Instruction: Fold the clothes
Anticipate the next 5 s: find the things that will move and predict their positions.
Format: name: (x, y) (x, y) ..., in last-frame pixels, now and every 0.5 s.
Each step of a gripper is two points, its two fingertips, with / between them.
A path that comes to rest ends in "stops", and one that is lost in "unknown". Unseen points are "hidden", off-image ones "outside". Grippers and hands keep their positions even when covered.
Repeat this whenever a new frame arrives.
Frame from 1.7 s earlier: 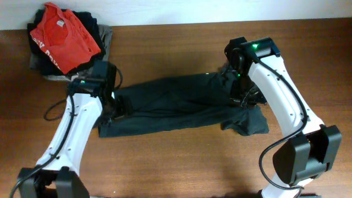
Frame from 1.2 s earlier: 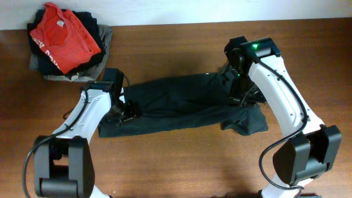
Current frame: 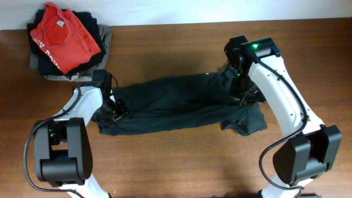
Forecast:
dark green Nike T-shirt: (184, 105) (184, 105) (184, 105) (184, 106) (182, 112) (180, 118) (178, 118) (176, 115) stops
robot's left gripper: (114, 125)/(128, 118) (114, 122)/(119, 120) (104, 125)/(104, 125) (96, 141)/(96, 141) (97, 157)/(97, 157) (108, 161)/(108, 161) (107, 143)/(107, 143) (97, 142)/(97, 142) (92, 142)/(95, 139) (85, 149)/(108, 130) (89, 145)/(113, 127)
robot's right gripper: (248, 104)/(248, 105) (250, 103)/(250, 103) (259, 106)/(259, 107) (261, 109)/(261, 109) (256, 137)/(256, 137) (251, 134)/(251, 134) (249, 116)/(249, 116) (247, 100)/(248, 100) (228, 102)/(231, 103) (242, 103)/(267, 112) (250, 118)/(269, 127)

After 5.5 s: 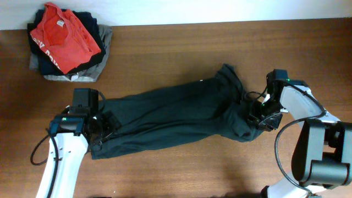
dark green Nike T-shirt: (177, 115) (177, 115) (177, 115) (181, 114) (186, 112) stops
robot's left gripper: (89, 143)/(113, 125) (89, 143)/(113, 125) (89, 140)/(113, 123) (89, 140)/(113, 123) (89, 140)/(113, 123) (89, 140)/(113, 123) (89, 140)/(113, 122) (90, 140)/(114, 122) (101, 152)/(125, 135) (109, 153)/(131, 138) (112, 146)/(127, 136)
robot's right gripper: (249, 123)/(259, 128) (254, 127)/(266, 135) (257, 132)/(269, 142) (262, 135)/(262, 135) (280, 100)/(281, 100) (253, 83)/(253, 83) (280, 81)/(281, 81) (252, 78)/(278, 80) (240, 78)/(265, 83) (238, 78)/(263, 83) (232, 75)/(257, 80)

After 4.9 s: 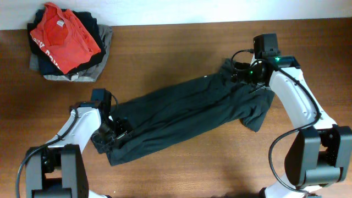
dark green Nike T-shirt: (186, 111) (186, 110) (186, 110) (186, 110) (186, 110) (186, 109) (188, 104) (194, 92) stops
robot's left gripper: (109, 149)/(130, 135) (112, 141)/(128, 130) (109, 142)/(130, 128) (109, 142)/(130, 128) (109, 143)/(130, 128) (109, 143)/(130, 129) (112, 142)/(134, 129) (122, 141)/(144, 129) (137, 135)/(156, 125) (137, 130)/(157, 119) (144, 134)/(164, 125)
robot's right gripper: (234, 76)/(259, 81) (222, 71)/(243, 76) (218, 69)/(238, 74) (227, 75)/(228, 75) (224, 75)/(235, 76) (230, 79)/(230, 79) (237, 48)/(237, 48) (243, 39)/(243, 39) stops

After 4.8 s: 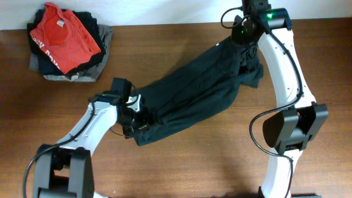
dark green Nike T-shirt: (195, 89) (195, 89) (195, 89) (195, 89) (197, 78) (212, 60) (224, 67) (222, 76) (219, 80) stops
robot's left gripper: (142, 132)/(162, 122) (141, 137)/(162, 128) (141, 135)/(161, 127) (147, 133)/(160, 128) (148, 99)/(148, 99) (135, 45)/(135, 45) (120, 53)/(143, 54) (143, 73)/(162, 73) (158, 95)/(178, 95) (161, 113)/(180, 111) (160, 112)/(178, 108)
robot's right gripper: (243, 40)/(243, 40) (243, 40)/(243, 40) (243, 40)/(243, 40) (243, 41)/(243, 41) (244, 38)/(245, 38) (269, 24)/(270, 24) (277, 23)/(277, 23) (265, 23)/(301, 29) (277, 49)/(310, 61) (270, 65)/(299, 79) (276, 69)/(303, 85)

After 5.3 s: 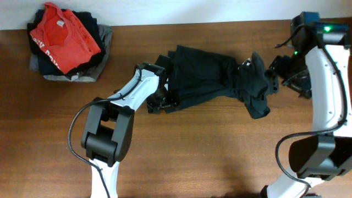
dark green Nike T-shirt: (219, 80) (219, 80) (219, 80) (219, 80) (219, 80) (219, 80) (219, 80) (219, 80) (219, 80) (216, 77) (223, 70)
robot's left gripper: (159, 111)/(177, 107) (157, 108)/(174, 106) (160, 108)/(176, 107) (161, 107)/(175, 106) (161, 107)/(175, 106) (161, 107)/(175, 106) (162, 107)/(174, 106) (164, 107)/(177, 106) (169, 106)/(169, 106) (161, 89)/(161, 89) (149, 45)/(149, 45)
robot's right gripper: (273, 81)/(300, 96) (262, 95)/(286, 109) (257, 105)/(278, 121) (251, 107)/(264, 119) (249, 112)/(261, 123) (251, 110)/(260, 119) (254, 110)/(259, 115) (254, 110)/(258, 115) (256, 113)/(256, 113) (259, 110)/(259, 110) (290, 65)/(290, 65)

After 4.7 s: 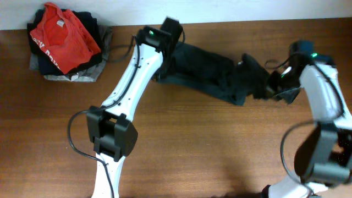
dark green Nike T-shirt: (215, 73) (228, 68) (216, 69) (203, 70) (203, 59) (213, 37) (224, 34) (217, 59) (202, 51) (201, 45) (212, 52)
robot's left gripper: (157, 72)/(157, 72) (140, 31)/(140, 31) (88, 19)/(88, 19) (67, 20)/(67, 20) outside outside outside (100, 12)/(100, 12) outside outside (106, 29)/(118, 29)
robot's right gripper: (268, 93)/(269, 93) (308, 55)/(308, 55) (333, 54)/(333, 54) (349, 51)/(349, 52) (346, 12)/(346, 12) outside (340, 11)/(340, 11) (344, 21)/(344, 21) outside outside (291, 31)/(311, 46)

